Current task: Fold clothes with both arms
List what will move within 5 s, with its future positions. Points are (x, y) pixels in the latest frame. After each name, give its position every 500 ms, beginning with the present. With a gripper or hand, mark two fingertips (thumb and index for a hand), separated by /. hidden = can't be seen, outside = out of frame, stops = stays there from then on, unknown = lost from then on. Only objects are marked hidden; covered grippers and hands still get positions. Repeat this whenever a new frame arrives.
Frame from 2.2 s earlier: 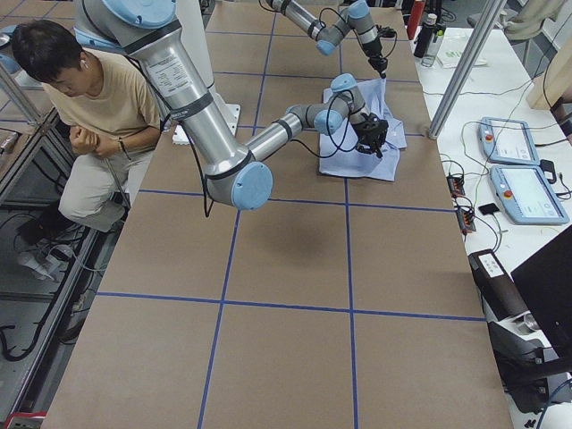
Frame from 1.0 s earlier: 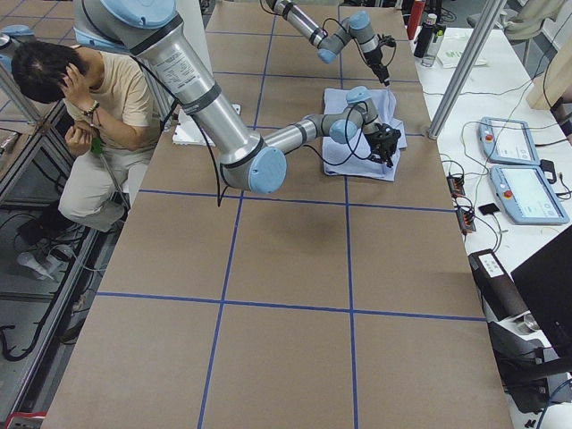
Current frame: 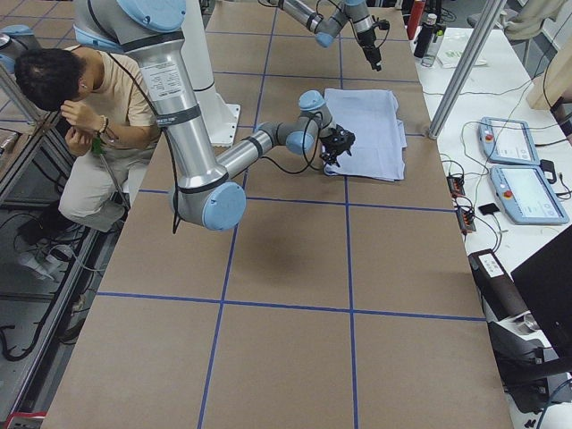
light blue shirt: (364, 134) (364, 134) (364, 134) (354, 137) (335, 143) (305, 148) (286, 151) stops
hand on the left: (81, 131)/(87, 135) (80, 131)/(85, 136) (79, 130)/(84, 135) (78, 130)/(84, 135) (78, 130)/(83, 135) (78, 130)/(83, 135) (79, 132)/(84, 138) (82, 138)/(87, 143) (85, 144)/(89, 149) (84, 144)/(87, 149) (81, 142)/(83, 148)
hand on the right: (71, 102)/(62, 106) (75, 100)/(61, 98) (82, 97)/(67, 96) (86, 96)/(71, 94) (87, 94)/(73, 94) (89, 95)/(76, 98) (86, 103)/(74, 109) (79, 115)/(68, 123) (71, 126)/(61, 136) (66, 126)/(57, 135) (63, 124)/(53, 131)
robot's left gripper: (375, 70)/(379, 71) (374, 69)/(378, 71) (373, 69)/(377, 70) (373, 69)/(377, 70) (372, 68)/(376, 70) (369, 69)/(373, 69) (344, 80)/(349, 80) (314, 96)/(320, 98) (306, 102)/(312, 104) stops
robot's right gripper: (353, 157)/(344, 165) (334, 161)/(324, 171) (335, 164)/(328, 170) (331, 163)/(331, 163) (296, 154)/(295, 154) (238, 148)/(238, 149) (219, 133)/(212, 140) (253, 123)/(237, 138) (272, 124)/(256, 140) (273, 126)/(258, 141) (274, 129)/(259, 144)

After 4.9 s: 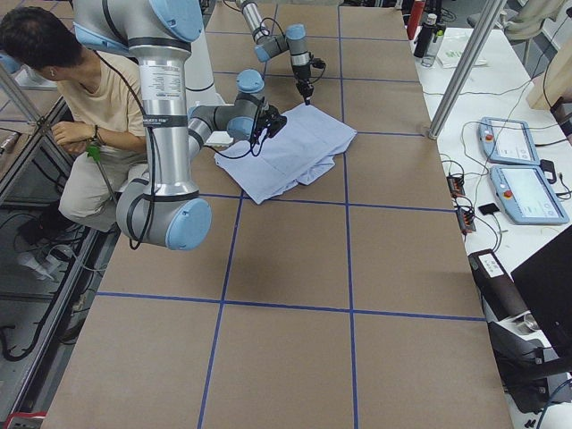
light blue shirt: (286, 151) (302, 142) (318, 132) (325, 128) stops
hand on the left: (82, 143)/(84, 148) (76, 136)/(80, 142) (71, 130)/(75, 135) (69, 129)/(75, 135) (72, 134)/(77, 140) (75, 139)/(80, 146) (77, 141)/(81, 148) (77, 141)/(81, 148) (77, 140)/(81, 148) (80, 138)/(84, 145) (84, 136)/(88, 142)
hand on the right: (63, 123)/(53, 131) (67, 128)/(57, 136) (72, 133)/(62, 141) (76, 137)/(67, 146) (79, 141)/(71, 151) (82, 145)/(75, 156) (83, 146)/(77, 158) (83, 146)/(76, 157) (83, 145)/(76, 157) (87, 126)/(80, 133) (93, 101)/(85, 103)
robot's left gripper: (308, 105)/(308, 105) (319, 99)/(319, 99) (358, 89)/(358, 89) (381, 94)/(381, 94) (382, 78)/(386, 80) (380, 75)/(384, 77) stops
robot's right gripper: (274, 128)/(259, 144) (275, 129)/(260, 144) (279, 129)/(264, 145) (285, 133)/(269, 148) (284, 137)/(269, 152) (274, 139)/(258, 152) (277, 135)/(261, 147) (278, 138)/(262, 150) (279, 141)/(264, 152) (279, 144)/(265, 154) (272, 148)/(269, 151)

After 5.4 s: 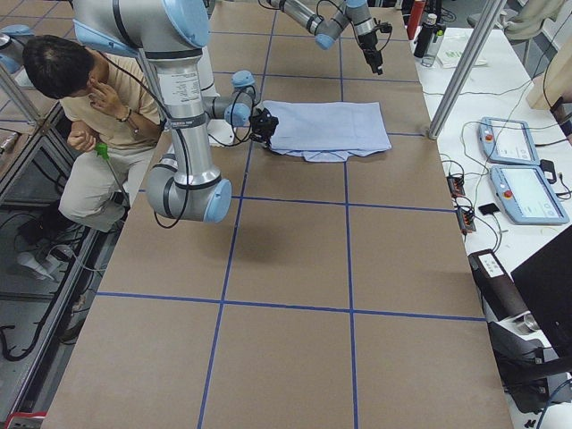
light blue shirt: (326, 130) (327, 130) (327, 130) (327, 130) (327, 130) (327, 129) (326, 129) (331, 128) (338, 127) (343, 127) (348, 126)
hand on the left: (87, 134)/(91, 140) (82, 129)/(87, 135) (79, 128)/(84, 133) (78, 133)/(82, 139) (76, 138)/(80, 145) (78, 149)/(84, 156) (81, 160)/(89, 168) (81, 164)/(88, 173) (79, 164)/(85, 174) (76, 161)/(81, 172) (71, 155)/(74, 167)
hand on the right: (97, 84)/(88, 82) (88, 110)/(78, 114) (81, 129)/(71, 137) (78, 133)/(69, 143) (75, 138)/(66, 149) (75, 139)/(67, 151) (75, 140)/(68, 153) (74, 139)/(67, 152) (73, 138)/(64, 150) stops
robot's left gripper: (376, 74)/(381, 75) (339, 76)/(345, 76) (291, 92)/(296, 92) (277, 100)/(282, 101) (273, 104)/(277, 105) (269, 106)/(272, 107) (270, 104)/(270, 104) (272, 85)/(272, 85) (300, 74)/(301, 74) (336, 74)/(336, 74) (358, 80)/(359, 80)
robot's right gripper: (270, 146)/(269, 146) (270, 142)/(270, 142) (270, 141)/(270, 141) (270, 141)/(269, 141) (270, 141)/(269, 141) (270, 140)/(269, 140) (270, 140)/(270, 140) (278, 130)/(278, 130) (301, 123)/(301, 123) (338, 120)/(338, 120) (362, 124)/(362, 124)

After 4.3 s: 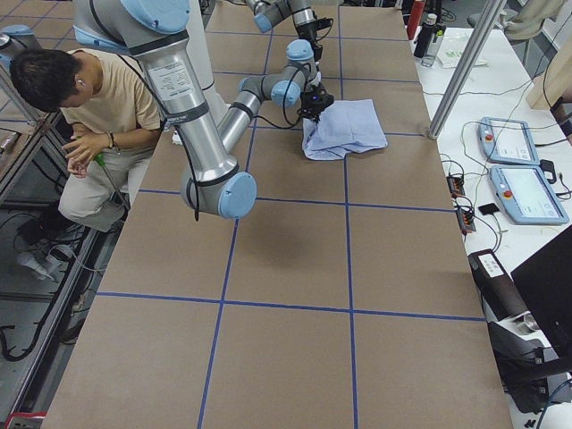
light blue shirt: (341, 127) (346, 127) (350, 126) (354, 126) (355, 128) stops
hand on the left: (79, 164)/(84, 175) (73, 158)/(78, 170) (68, 152)/(71, 164) (63, 146)/(64, 158) (69, 155)/(74, 166) (73, 159)/(80, 169) (71, 152)/(75, 164) (71, 146)/(73, 159) (72, 139)/(73, 152) stops
robot's left gripper: (320, 73)/(320, 73) (350, 76)/(350, 76) (364, 83)/(364, 83) (368, 87)/(369, 87) (371, 91)/(371, 91) (372, 92)/(376, 92) (376, 86)/(382, 86) (377, 73)/(382, 73) (374, 47)/(377, 48) (369, 24)/(369, 26) (365, 7)/(361, 11)
robot's right gripper: (320, 121)/(320, 121) (352, 121)/(352, 121) (372, 127)/(371, 128) (381, 129)/(380, 129) (384, 132)/(384, 132) (384, 136)/(383, 137) (393, 130)/(382, 136) (406, 124)/(389, 136) (408, 159)/(395, 175) (396, 198)/(388, 219) (376, 246)/(374, 274)

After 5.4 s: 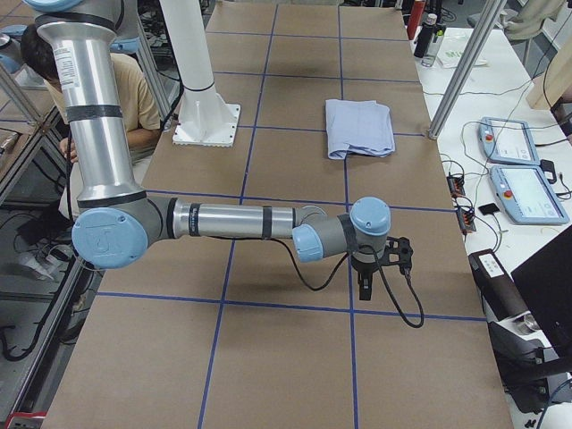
robot's left gripper: outside/(361, 1) outside/(354, 2) outside/(341, 4) stops
robot's right gripper: (360, 269)/(361, 298) (345, 274)/(348, 304) (340, 267)/(343, 297) (336, 268)/(339, 298) (340, 263)/(343, 293) (338, 252)/(339, 282) (341, 246)/(344, 275) (342, 240)/(345, 269) (341, 232)/(345, 260) stops

